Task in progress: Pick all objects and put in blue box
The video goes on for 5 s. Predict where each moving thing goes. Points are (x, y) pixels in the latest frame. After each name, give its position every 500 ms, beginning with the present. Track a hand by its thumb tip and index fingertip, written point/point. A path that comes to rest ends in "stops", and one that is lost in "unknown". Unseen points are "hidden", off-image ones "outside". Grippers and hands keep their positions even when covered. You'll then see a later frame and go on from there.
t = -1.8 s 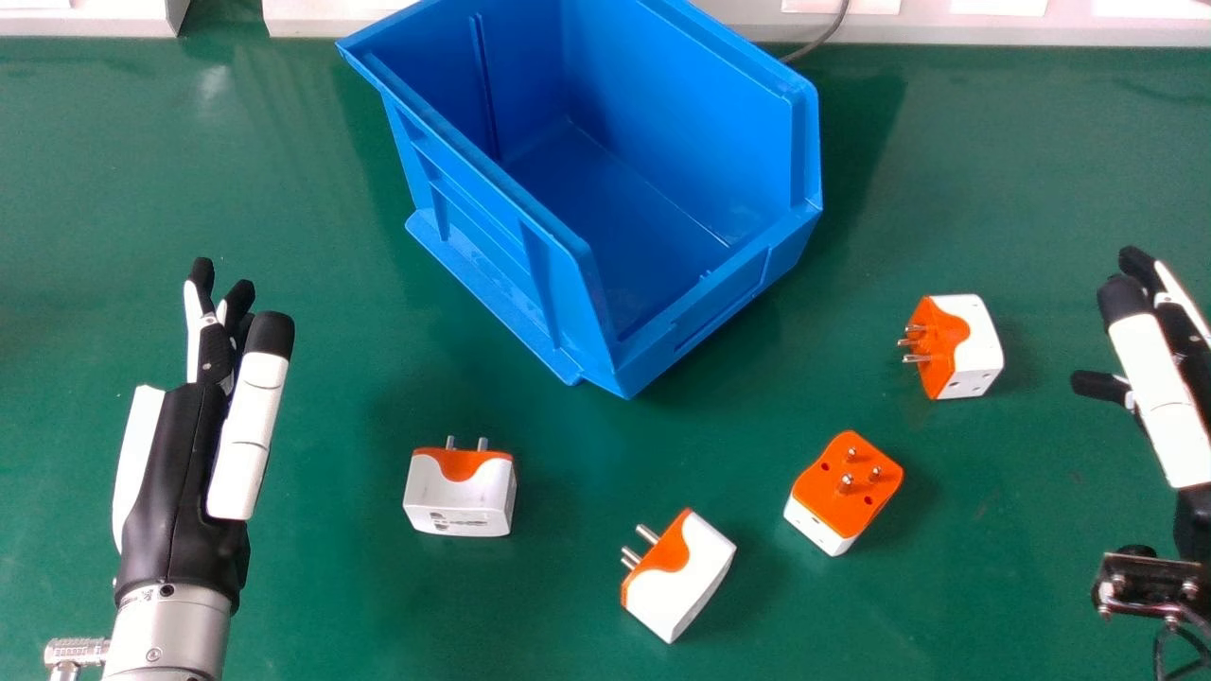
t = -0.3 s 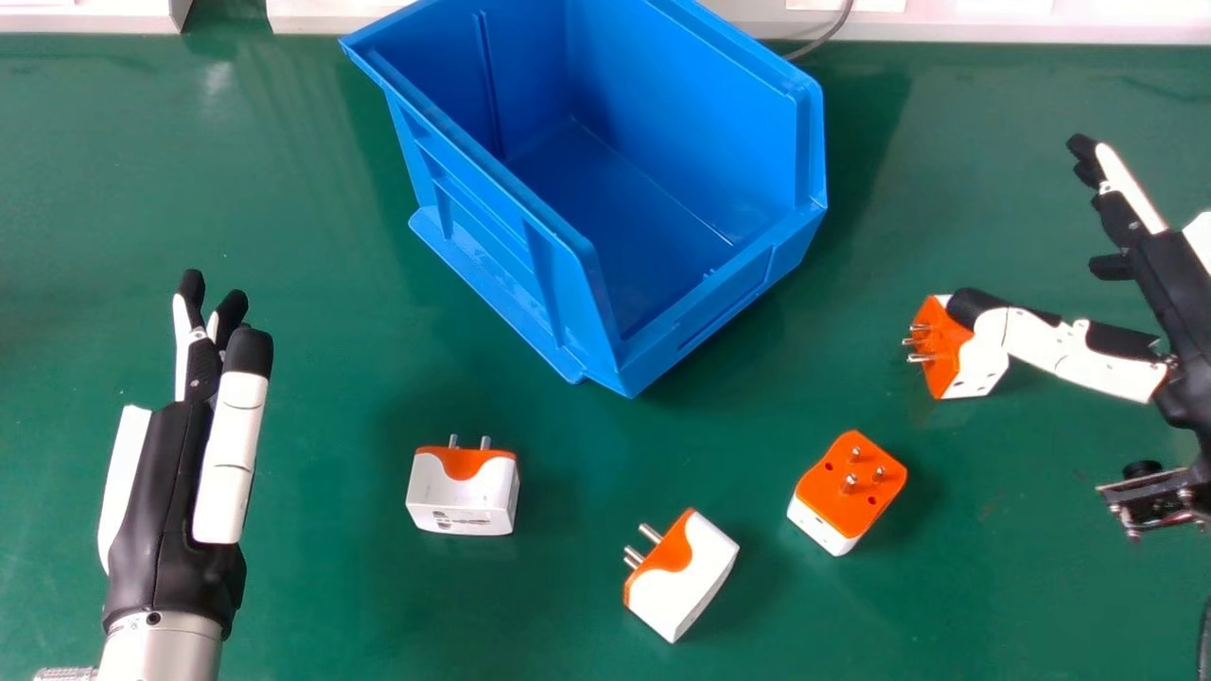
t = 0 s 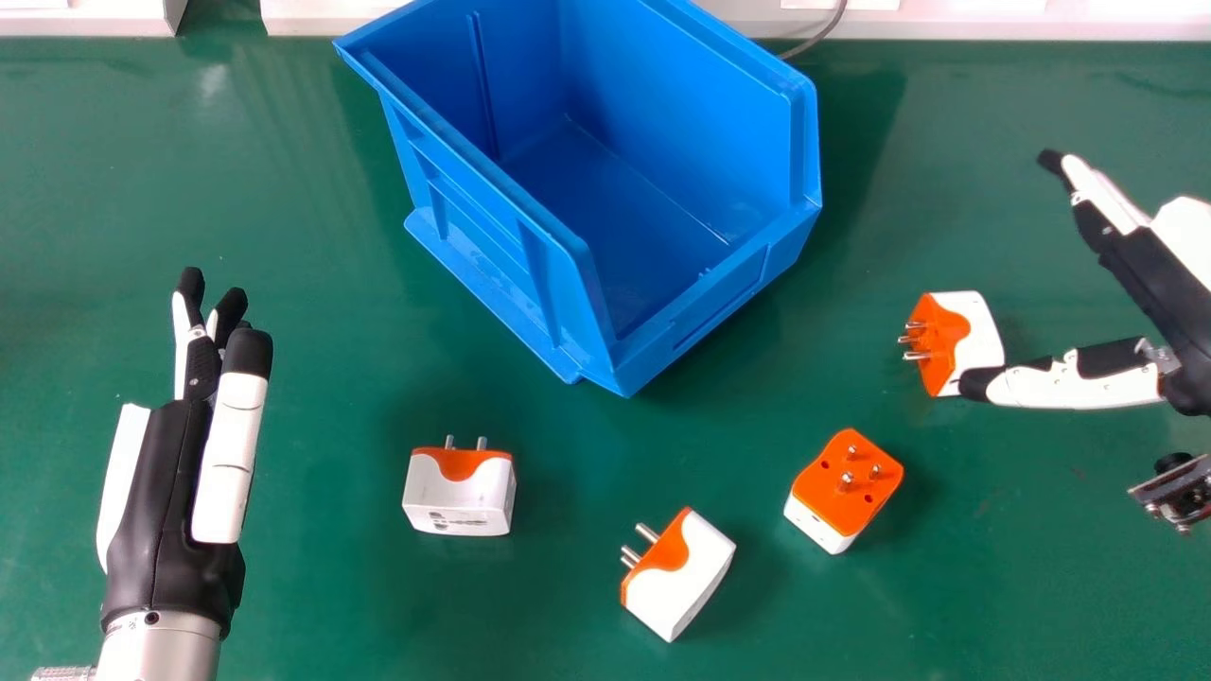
white and orange plug adapter: (954, 344) (954, 344) (954, 344) (954, 344) (954, 344) (954, 344) (954, 344) (967, 358) (975, 364) (952, 312) (894, 229)
left robot hand: (252, 339)/(191, 276) (244, 340)/(184, 274) (246, 339)/(185, 274) (243, 343)/(182, 275) (239, 347)/(178, 277) (234, 353)/(172, 281) (231, 359)/(168, 287) (230, 362)/(165, 289) (243, 361)/(169, 291) (256, 355)/(176, 290) (261, 348)/(182, 288)
right robot hand: (967, 384)/(1046, 159) (988, 426)/(980, 183) (991, 435)/(946, 227) (985, 440)/(936, 252) (980, 444)/(927, 273) (977, 443)/(927, 274) (978, 422)/(935, 283) (999, 417)/(952, 299) (1010, 419)/(963, 303) (979, 376)/(940, 247) (914, 303)/(877, 157)

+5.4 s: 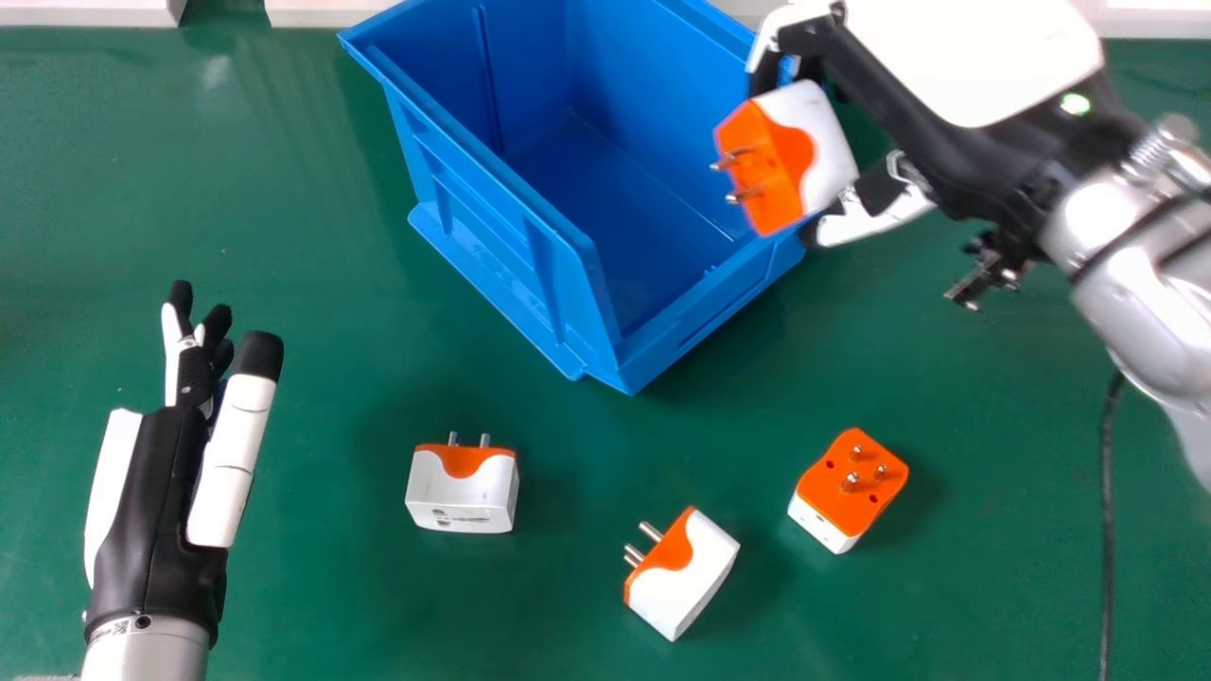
white and orange plug adapter: (783, 159) (706, 135) (641, 132) (614, 146) (607, 159) (568, 164) (529, 169) (505, 172) stops
left robot hand: (261, 342)/(182, 289) (266, 344)/(184, 288) (270, 348)/(187, 289) (274, 345)/(186, 283) (280, 337)/(184, 272) (274, 324)/(181, 263) (267, 310)/(178, 253) (265, 300)/(182, 243) (267, 294)/(190, 235) stops
right robot hand: (810, 235)/(761, 83) (736, 206)/(685, 65) (677, 194)/(625, 66) (652, 201)/(598, 82) (643, 208)/(588, 96) (658, 228)/(618, 72) (672, 249)/(648, 47) (708, 308)/(719, 79) (755, 409)/(815, 190) (769, 485)/(856, 291) (779, 554)/(886, 384)

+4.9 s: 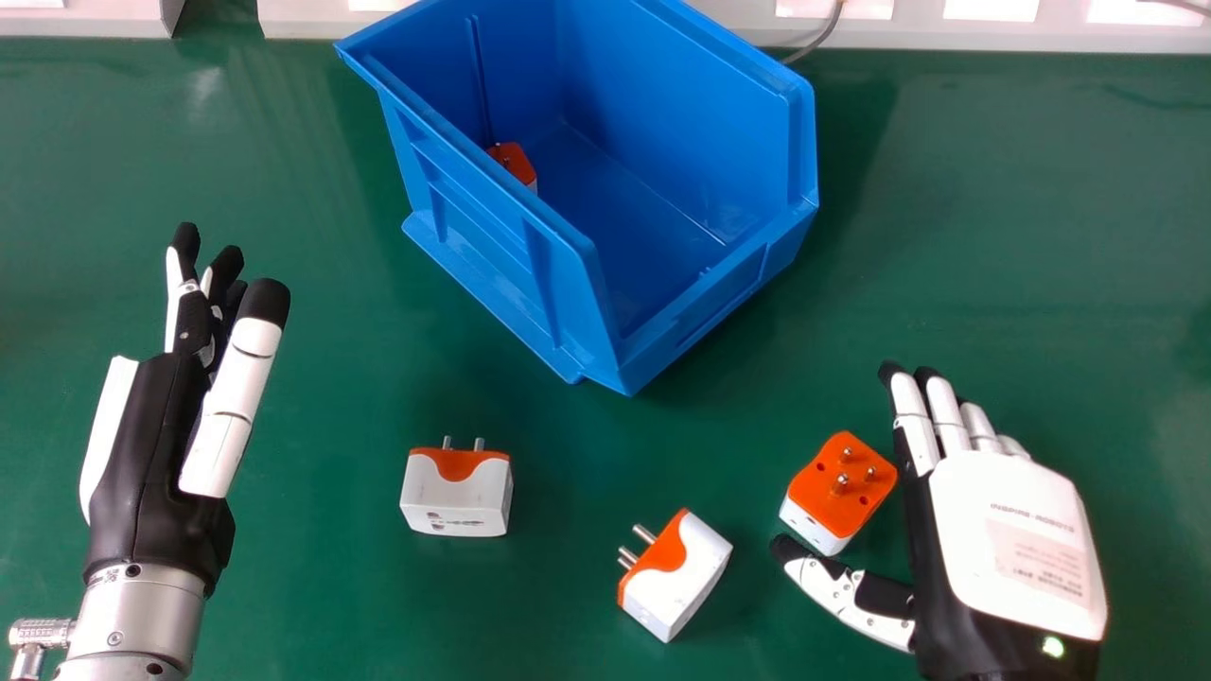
white and orange plug adapter: (844, 492) (844, 492) (844, 492) (842, 491) (840, 490) (837, 489) (834, 485) (838, 477) (833, 470) (844, 463) (855, 456)
left robot hand: (269, 289)/(187, 231) (257, 291)/(178, 229) (248, 293)/(165, 231) (246, 292)/(164, 230) (244, 291)/(163, 229) (243, 288)/(163, 228) (244, 283)/(162, 224) (242, 278)/(161, 219) stops
right robot hand: (780, 547)/(889, 373) (778, 583)/(870, 429) (780, 577)/(867, 435) (788, 565)/(869, 429) (797, 554)/(871, 423) (804, 545)/(871, 419) (803, 543)/(868, 422) (805, 537)/(872, 423) (804, 534)/(867, 417) (815, 530)/(880, 410) (825, 526)/(893, 403)

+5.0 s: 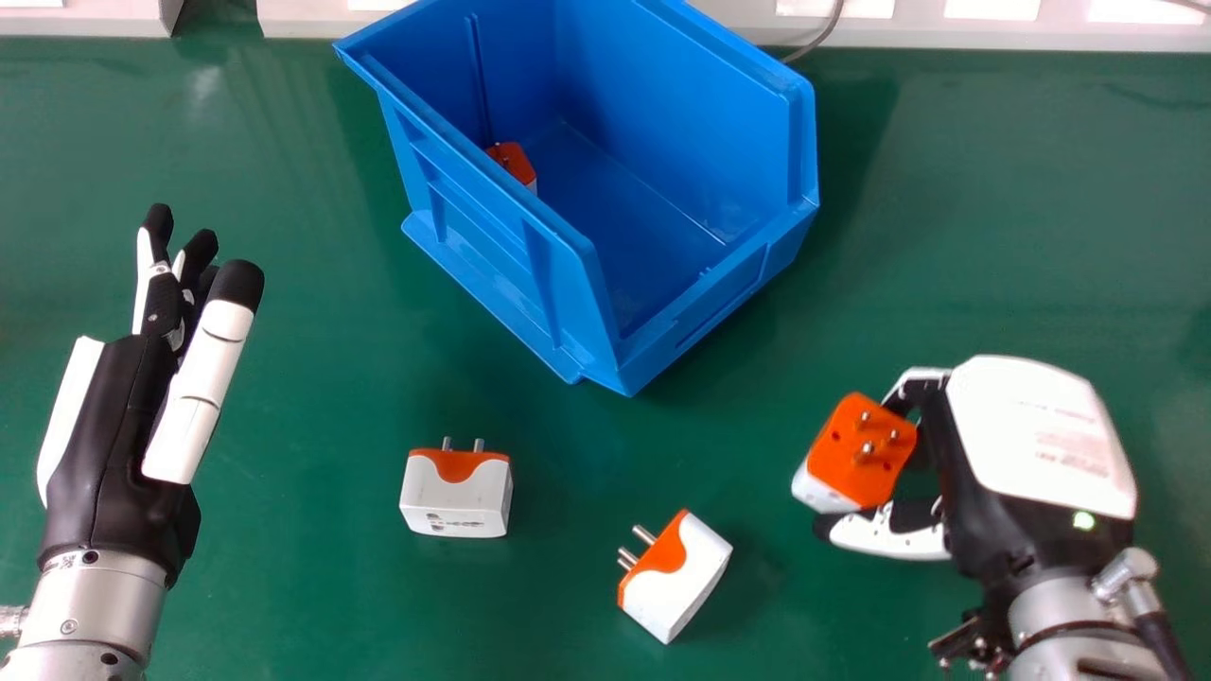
white and orange plug adapter: (855, 456) (833, 317) (770, 174) (706, 137) (647, 157) (587, 178) (596, 187) (623, 193) stops
left robot hand: (240, 270)/(159, 212) (244, 270)/(162, 213) (249, 270)/(168, 211) (253, 271)/(169, 214) (255, 272)/(168, 221) (257, 272)/(167, 228) (257, 269)/(168, 226) (257, 265)/(170, 223) (261, 278)/(173, 229) (265, 292)/(176, 235) (269, 302)/(178, 239)
right robot hand: (825, 526)/(893, 403) (829, 392)/(862, 251) (776, 247)/(795, 103) (708, 187)/(727, 42) (638, 171)/(661, 23) (568, 155)/(596, 4) (569, 159)/(595, 0) (587, 168)/(609, 0) (618, 320)/(663, 147) (649, 472)/(716, 293) (662, 599)/(747, 415)

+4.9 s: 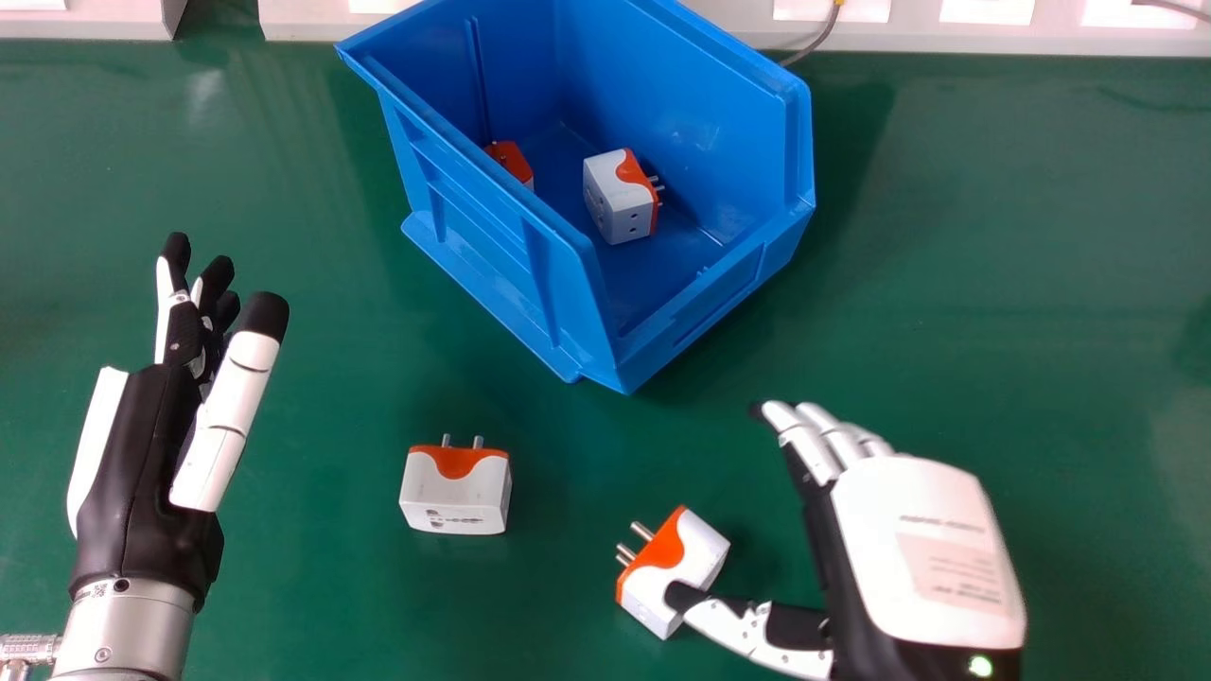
white and orange plug adapter: (675, 573) (675, 573) (675, 573) (675, 573) (673, 569) (672, 566) (672, 560) (666, 551) (664, 554) (751, 531) (786, 395)
left robot hand: (269, 303)/(178, 240) (271, 297)/(178, 233) (267, 293)/(178, 229) (265, 291)/(176, 225) (258, 289)/(168, 224) (252, 288)/(161, 225) (254, 284)/(162, 221) (256, 276)/(165, 213) stops
right robot hand: (674, 594)/(759, 411) (617, 620)/(698, 431) (604, 643)/(675, 448) (615, 670)/(664, 477) (617, 652)/(661, 466) (621, 637)/(658, 458) (625, 634)/(657, 465) (629, 629)/(647, 496) (634, 634)/(658, 498) (719, 613)/(747, 471) (761, 477)/(799, 347)

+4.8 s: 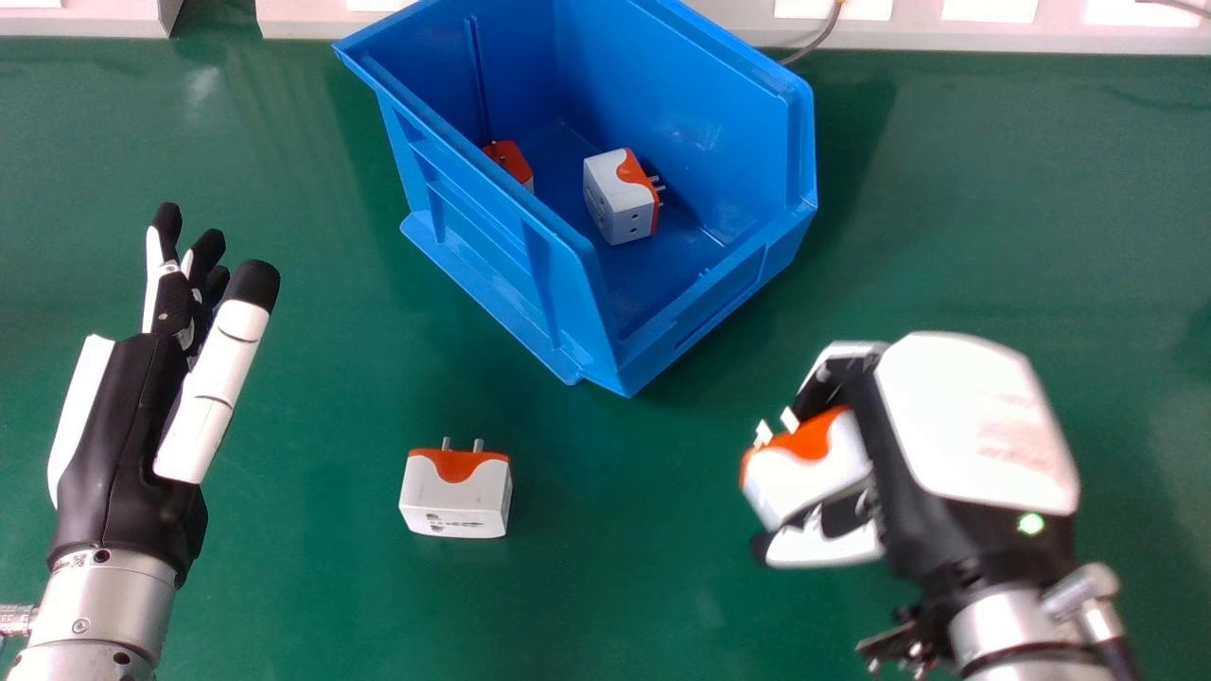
white and orange plug adapter: (808, 467) (753, 286) (820, 303) (886, 354) stops
right robot hand: (761, 549)/(799, 411) (762, 369)/(800, 251) (722, 236)/(749, 128) (693, 168)/(714, 65) (721, 204)/(757, 97) (773, 289)/(841, 170) (799, 345)/(909, 196) (787, 356)/(954, 151) (801, 409)/(935, 244) (809, 403)/(919, 272) (807, 399)/(908, 283)

